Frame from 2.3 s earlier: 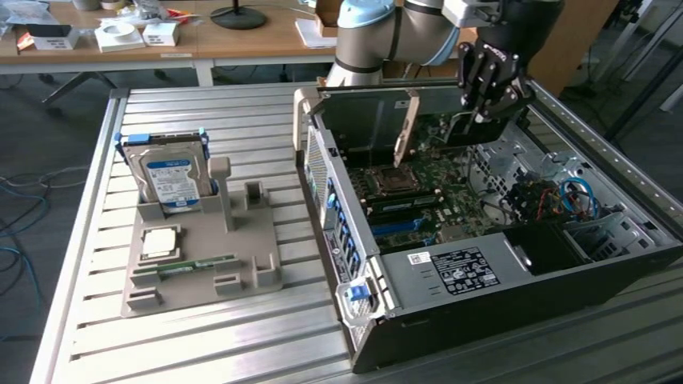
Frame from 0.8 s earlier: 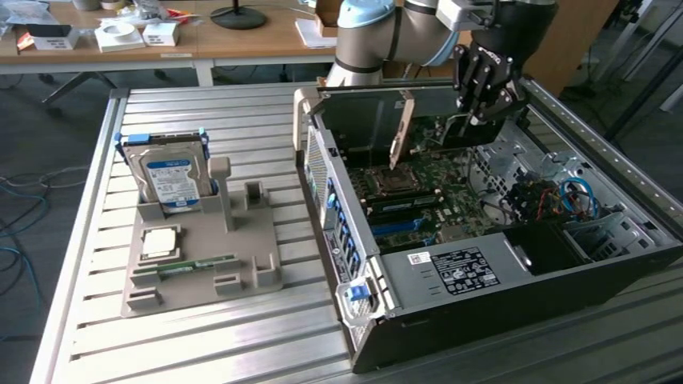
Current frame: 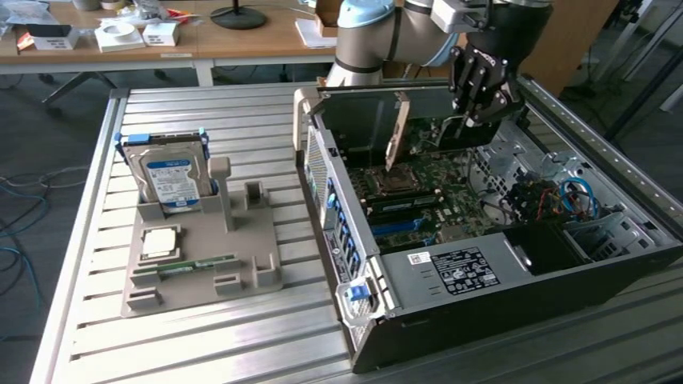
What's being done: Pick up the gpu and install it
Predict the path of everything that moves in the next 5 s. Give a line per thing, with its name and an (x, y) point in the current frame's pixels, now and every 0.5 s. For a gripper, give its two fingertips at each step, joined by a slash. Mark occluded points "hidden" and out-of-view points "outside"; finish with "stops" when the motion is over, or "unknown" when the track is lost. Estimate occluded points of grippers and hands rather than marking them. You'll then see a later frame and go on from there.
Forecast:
graphics card with metal bracket: (441, 129) (439, 131) (438, 132) (436, 137) (434, 142) (432, 147) (433, 149) (433, 152) stops
gripper: (456, 126)/(462, 134) (454, 127)/(460, 135) (453, 128)/(459, 136) (451, 133)/(457, 140) (449, 138)/(455, 146) (447, 143)/(453, 150) (446, 146)/(451, 154) (446, 147)/(452, 155) (449, 150)/(454, 158) stops

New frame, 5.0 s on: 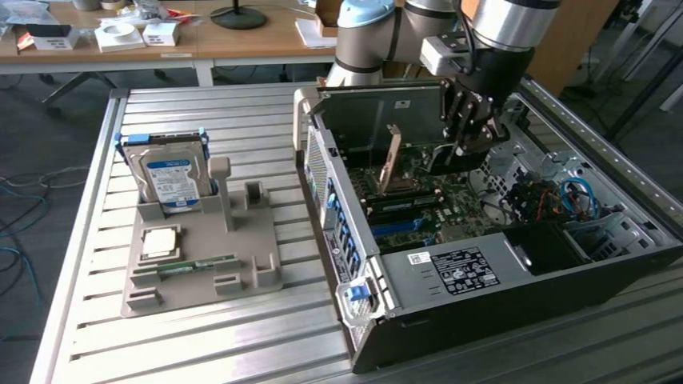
graphics card with metal bracket: (432, 157) (431, 161) (430, 165) (428, 168) (426, 172) (425, 175) (424, 178) (423, 180) (423, 183) stops
gripper: (448, 153)/(453, 161) (446, 158)/(451, 166) (445, 162)/(450, 170) (443, 165)/(449, 173) (442, 169)/(447, 177) (441, 172)/(446, 180) (440, 175)/(445, 183) (439, 177)/(444, 185) (438, 179)/(443, 187) stops

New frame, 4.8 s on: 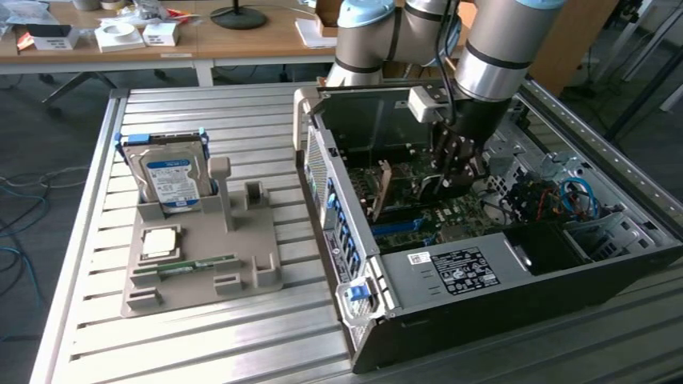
graphics card with metal bracket: (420, 186) (419, 186) (417, 187) (414, 187) (411, 188) (409, 189) (406, 189) stops
gripper: (437, 183)/(441, 190) (436, 183)/(441, 191) (432, 184)/(437, 192) (430, 184)/(434, 192) (428, 185)/(432, 193) (424, 185)/(428, 193) (421, 186)/(426, 194) stops

